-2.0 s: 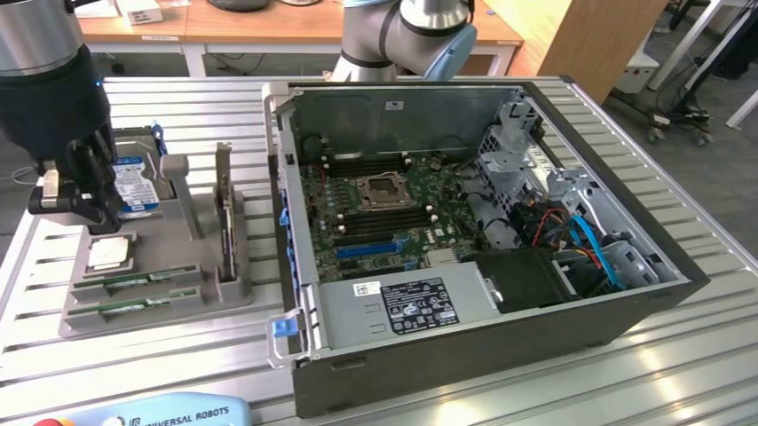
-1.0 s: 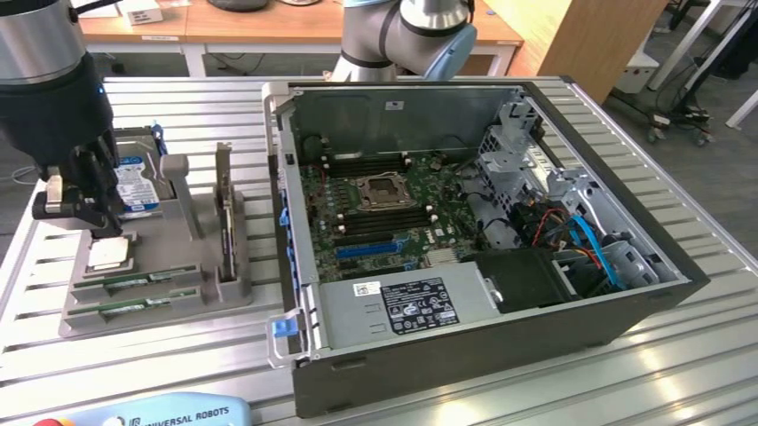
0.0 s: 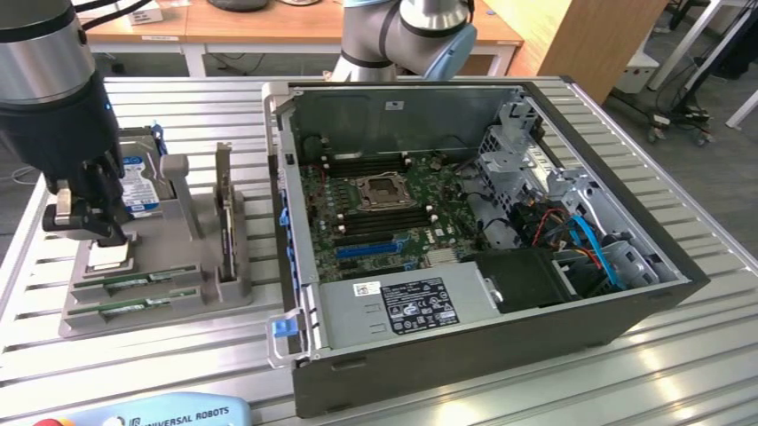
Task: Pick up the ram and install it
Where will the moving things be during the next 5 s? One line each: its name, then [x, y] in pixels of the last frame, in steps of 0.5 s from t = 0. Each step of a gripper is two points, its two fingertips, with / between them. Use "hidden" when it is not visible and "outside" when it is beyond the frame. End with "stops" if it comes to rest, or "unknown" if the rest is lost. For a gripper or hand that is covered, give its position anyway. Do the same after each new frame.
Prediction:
gripper: [119, 222]/[114, 242] [121, 226]/[116, 246] [122, 228]/[118, 248] [122, 228]/[118, 248] [122, 230]/[117, 250] [121, 236]/[116, 256] [120, 241]/[115, 262] [120, 241]/[115, 262] [121, 243]/[116, 264] [123, 246]/[118, 267] [124, 250]/[120, 271]

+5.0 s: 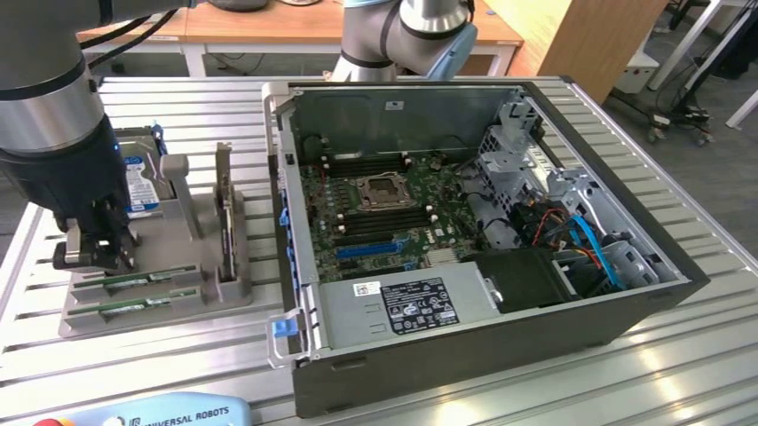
gripper: [124, 250]/[120, 271] [127, 254]/[123, 275] [129, 258]/[125, 279] [130, 259]/[126, 280] [131, 261]/[127, 281] [131, 262]/[128, 283] [131, 263]/[128, 283] [131, 264]/[127, 284] [132, 266]/[129, 286] [136, 273]/[133, 293] [136, 275]/[132, 295]

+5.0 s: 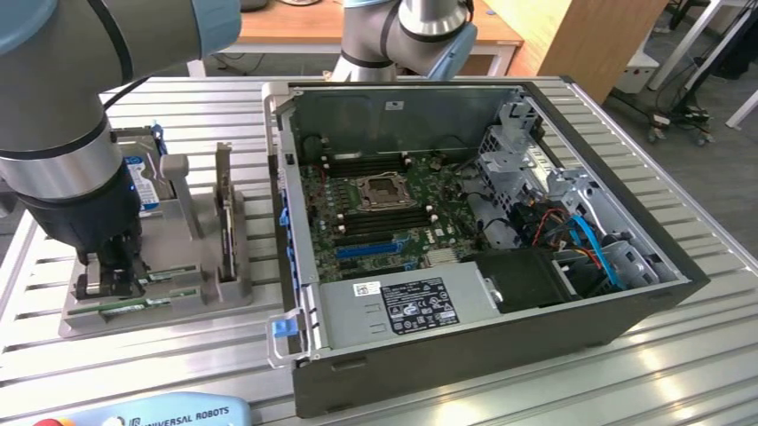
gripper: [136, 275]/[132, 295] [136, 275]/[133, 295] [137, 277]/[134, 297] [139, 280]/[136, 300] [141, 284]/[138, 304] [142, 285]/[139, 305] [143, 285]/[140, 305] [146, 285]/[144, 304] [149, 285]/[147, 304] stops

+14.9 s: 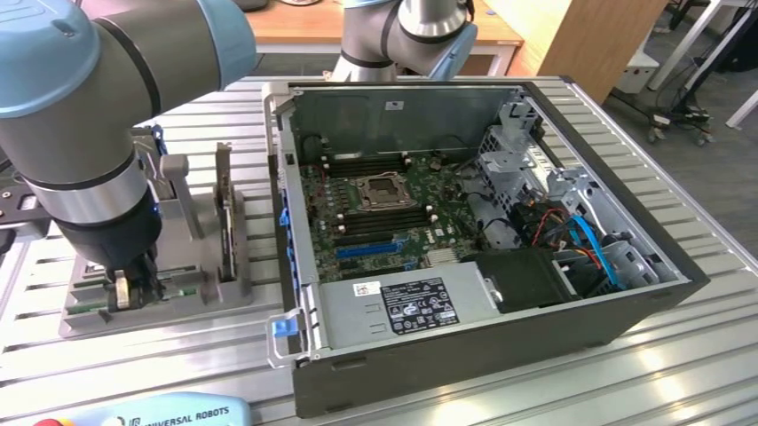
green RAM stick: [131, 302] [131, 300] [130, 298] [128, 296] [127, 293] [125, 290] [121, 286] [119, 282] [115, 277] [111, 271] [108, 269]
gripper: [152, 297]/[152, 298] [151, 295]/[151, 296] [150, 293]/[150, 294] [148, 290]/[148, 292] [147, 288]/[147, 289] [145, 284]/[145, 286] [143, 280]/[143, 282] [141, 276]/[140, 278] [137, 271]/[137, 272] [134, 265]/[134, 266] [130, 259]/[130, 260]

